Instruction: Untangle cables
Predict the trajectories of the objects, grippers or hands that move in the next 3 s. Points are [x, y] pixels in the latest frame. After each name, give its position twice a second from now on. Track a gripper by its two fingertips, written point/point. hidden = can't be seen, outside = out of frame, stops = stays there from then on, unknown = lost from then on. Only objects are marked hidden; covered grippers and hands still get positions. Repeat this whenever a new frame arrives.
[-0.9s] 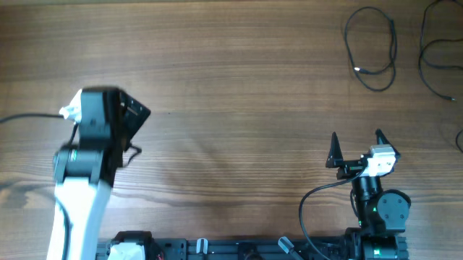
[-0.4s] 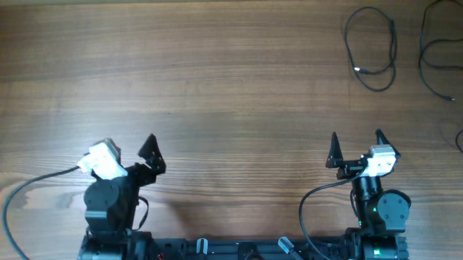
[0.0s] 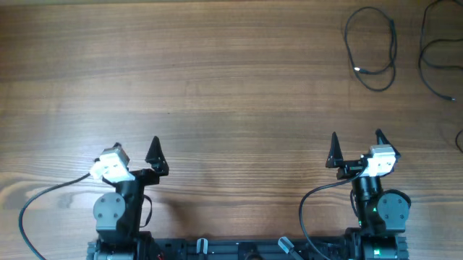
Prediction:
robot's left gripper: [120, 143]/[155, 137] [130, 138]/[168, 142] stops

